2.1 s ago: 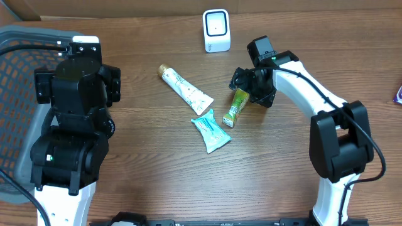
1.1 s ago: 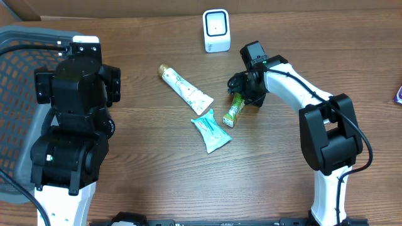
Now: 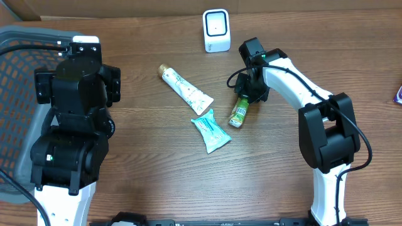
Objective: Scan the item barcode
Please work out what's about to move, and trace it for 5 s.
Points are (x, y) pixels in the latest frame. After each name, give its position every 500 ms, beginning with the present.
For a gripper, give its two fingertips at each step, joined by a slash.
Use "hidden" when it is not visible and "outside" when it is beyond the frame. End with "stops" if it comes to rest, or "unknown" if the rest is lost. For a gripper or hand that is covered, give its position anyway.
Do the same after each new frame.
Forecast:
green snack pack: (241, 109) (249, 102) (267, 106) (286, 116) hidden hidden hidden hidden hidden (233, 113) (233, 113)
robot's right gripper: (240, 98)/(246, 100) (251, 89)/(256, 90) (269, 75)/(274, 76) (297, 87)/(304, 89) (305, 96)/(310, 98) (276, 94)/(283, 97) (265, 101)/(274, 104) (251, 109)/(272, 113) (246, 105)/(277, 111) (240, 117)/(274, 121) (233, 103)/(265, 109)

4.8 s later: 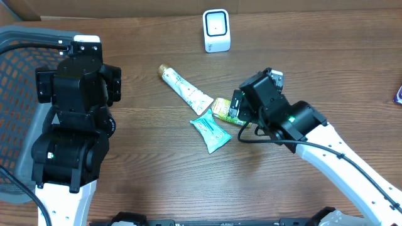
green snack pack: (233, 113) (233, 113) (233, 113) (233, 113) (233, 113) (233, 114) (234, 114) (234, 114) (226, 109) (215, 107) (222, 100)
robot's right gripper: (236, 103)/(269, 110) (221, 102)/(252, 103) (215, 107)/(239, 88) (215, 113)/(235, 92) (215, 118)/(234, 98) (216, 124)/(235, 104) (218, 121)/(232, 105) (218, 118)/(230, 105) (208, 107)/(220, 97) (200, 106)/(211, 96) (193, 95)/(204, 85)

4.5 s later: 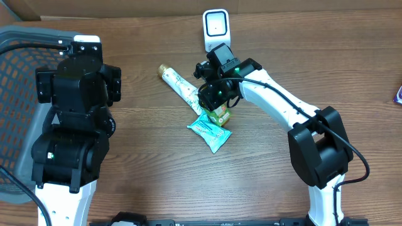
green snack pack: (215, 107) (222, 100) (229, 94) (237, 87) (250, 78) (252, 66) (256, 72) (256, 69) (259, 73) (262, 76) (265, 82)
robot's right gripper: (200, 106)/(211, 96) (193, 95)/(204, 85) (192, 90)/(203, 81) (228, 83)/(241, 77) (243, 75)/(255, 70) (248, 63)/(260, 59) (251, 73)/(262, 70) (250, 64)/(263, 63) (252, 66)/(265, 66) (249, 74)/(265, 75) (243, 81)/(262, 81)

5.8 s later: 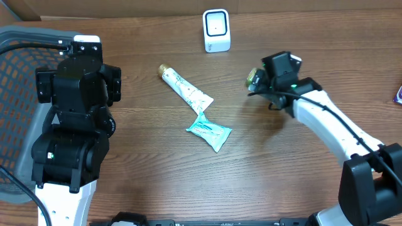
green snack pack: (268, 85) (268, 85) (268, 85) (268, 84) (268, 81) (270, 70) (271, 57) (240, 65) hidden hidden (254, 83)
robot's right gripper: (259, 84)/(287, 95) (276, 76)/(300, 84) (273, 86)/(298, 77) (261, 96)/(283, 82) (265, 94)/(276, 87) (271, 95)/(280, 91) (270, 67)/(279, 61) (235, 84)/(241, 74) (244, 61)/(250, 47) (231, 69)/(234, 57) (231, 59)/(255, 32)

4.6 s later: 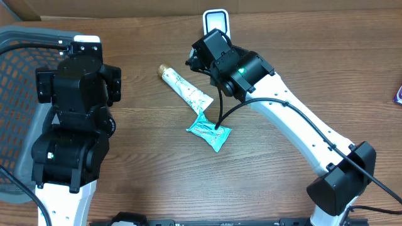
green snack pack: hidden (254, 83) (254, 83) (254, 83) (254, 83) (254, 83) (254, 83) (254, 83) (254, 84) (251, 73) (241, 44)
robot's right gripper: (227, 71)/(233, 54) (242, 57)/(268, 33) (243, 63)/(269, 47) (236, 61)/(265, 51) (236, 74)/(264, 67) (239, 86)/(265, 80) (242, 88)/(266, 82) (242, 88)/(263, 83) (249, 88)/(258, 86) (249, 83)/(257, 81) (238, 43)/(246, 41)

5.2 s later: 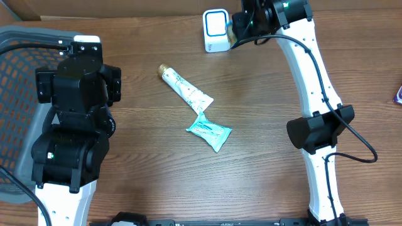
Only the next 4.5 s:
green snack pack: (236, 30) (226, 1) (220, 2) (220, 8) (227, 13) hidden hidden hidden (388, 100) (390, 100)
robot's right gripper: (234, 28)/(242, 25) outside (217, 2)/outside (218, 15)/(224, 12) (219, 16)/(225, 13) (300, 12)/(308, 11) outside (398, 46)/outside (335, 52)/(359, 71) (283, 74)/(312, 81)

